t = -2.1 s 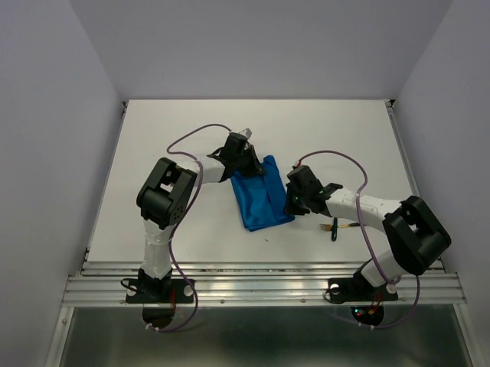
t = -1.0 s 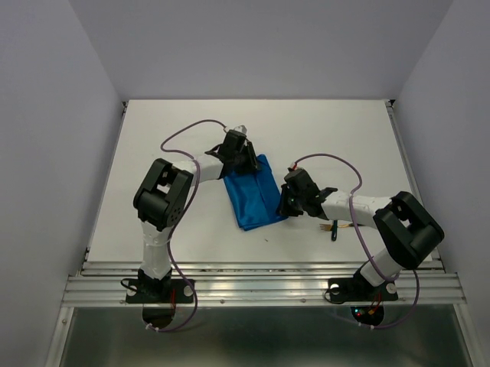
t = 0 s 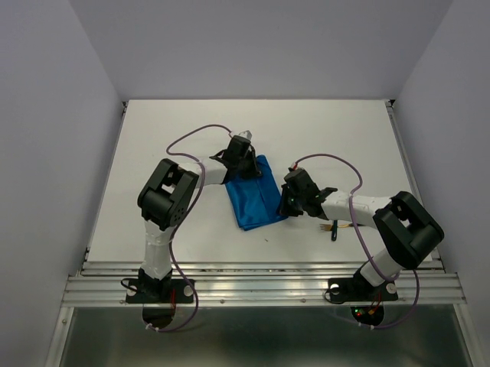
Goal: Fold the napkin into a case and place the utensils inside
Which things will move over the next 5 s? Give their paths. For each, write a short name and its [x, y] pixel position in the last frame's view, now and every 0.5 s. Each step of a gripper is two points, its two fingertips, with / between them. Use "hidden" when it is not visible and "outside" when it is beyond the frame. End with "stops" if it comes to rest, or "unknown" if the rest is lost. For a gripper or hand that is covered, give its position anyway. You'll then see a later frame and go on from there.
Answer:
robot's left gripper: [262, 174]/[262, 174] [263, 174]/[263, 174] [262, 174]/[262, 174] [262, 174]/[262, 174] [258, 175]/[258, 175] [242, 165]/[248, 163] [252, 170]/[258, 167] [249, 168]/[253, 166] [252, 164]/[252, 164] stops
robot's right gripper: [279, 211]/[279, 211] [272, 178]/[273, 178] [267, 160]/[268, 160] [259, 163]/[260, 163] [258, 164]/[259, 164] [257, 164]/[258, 164] [257, 164]/[258, 164] [257, 164]/[257, 165] [257, 165]/[257, 165] [268, 168]/[270, 168] [265, 159]/[268, 160]

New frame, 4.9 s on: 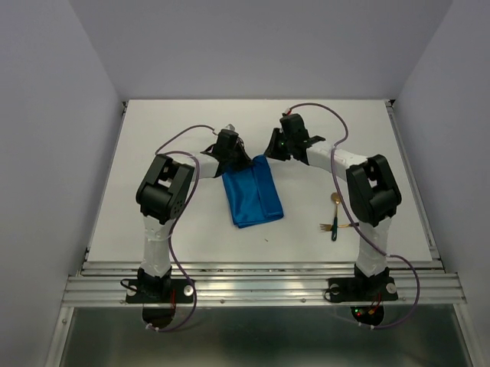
robot's left gripper: [253, 163]/[253, 163] [252, 164]/[252, 164] [250, 163]/[250, 163] [250, 164]/[250, 164] [251, 164]/[251, 164] [250, 164]/[250, 164] [251, 164]/[251, 164] [250, 166]/[250, 166] [243, 165]/[250, 162] [253, 155]/[253, 155] [255, 166]/[255, 166]
robot's right gripper: [265, 155]/[268, 156] [274, 180]/[281, 181] [264, 180]/[272, 183] [263, 175]/[269, 179] [264, 165]/[270, 172] [264, 157]/[270, 163] [263, 161]/[266, 165] [263, 165]/[264, 166] stops

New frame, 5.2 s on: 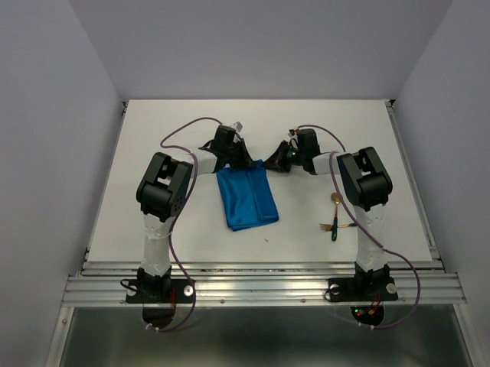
robot's left gripper: [255, 165]/[255, 165] [254, 166]/[254, 166] [254, 166]/[254, 166] [255, 167]/[255, 167] [254, 167]/[254, 167] [254, 168]/[254, 168] [254, 168]/[254, 168] [253, 167]/[253, 167] [249, 155]/[249, 155] [247, 162]/[247, 162] [245, 168]/[245, 168]
robot's right gripper: [263, 166]/[263, 166] [272, 161]/[280, 164] [263, 163]/[263, 163] [259, 162]/[259, 162] [259, 157]/[259, 157] [256, 161]/[256, 161] stops

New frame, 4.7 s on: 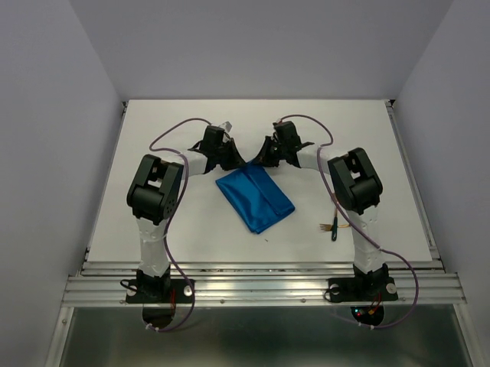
robot's left gripper: [246, 165]/[246, 165] [246, 169]/[246, 169] [246, 170]/[246, 170] [246, 171]/[246, 171] [245, 171]/[245, 171] [246, 166]/[246, 166] [243, 160]/[243, 160] [215, 182]/[216, 181] [214, 191]/[219, 188] [220, 185]/[221, 184] [221, 182]/[222, 182]
robot's right gripper: [253, 163]/[253, 163] [255, 149]/[255, 149] [271, 190]/[271, 190] [282, 212]/[282, 212] [284, 211]/[284, 211] [279, 216]/[279, 216] [274, 220]/[274, 220] [269, 193]/[269, 193] [254, 171]/[254, 171] [253, 174]/[253, 174] [261, 181]/[261, 181]

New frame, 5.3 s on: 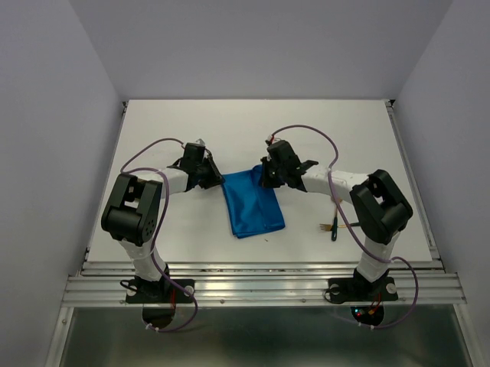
blue napkin: [253, 202] [251, 201] [249, 200] [251, 201] [247, 200] [244, 200] stops
robot's left gripper: [219, 182]/[223, 180] [222, 184]/[226, 182] [227, 181]/[227, 181] [236, 182]/[236, 182] [242, 176]/[242, 176] [226, 176]/[238, 170] [214, 183]/[226, 178] [228, 186]/[228, 186] [227, 187]/[227, 187] [233, 183]/[233, 183] [244, 180]/[244, 180]
robot's right gripper: [260, 183]/[260, 183] [258, 189]/[258, 189] [257, 189]/[257, 189] [256, 189]/[256, 189] [255, 189]/[255, 189] stops

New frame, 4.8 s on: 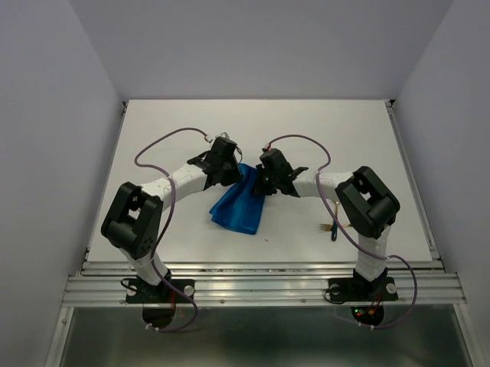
blue napkin: [240, 200] [241, 201] [242, 200] [243, 200] [245, 201] [247, 200] [250, 198] stops
robot's left gripper: [241, 179]/[241, 179] [249, 183]/[249, 183] [252, 184]/[252, 184] [253, 186]/[253, 186] [253, 189]/[253, 189] [252, 184]/[252, 184] [254, 181]/[254, 181] [266, 178]/[266, 178] [264, 185]/[266, 184] [259, 183]/[269, 181] [256, 171]/[271, 169]
robot's right gripper: [252, 191]/[252, 191] [252, 191]/[252, 191] [251, 191]/[251, 191] [251, 190]/[251, 190] [261, 183]/[261, 183] [275, 177]/[276, 177] stops

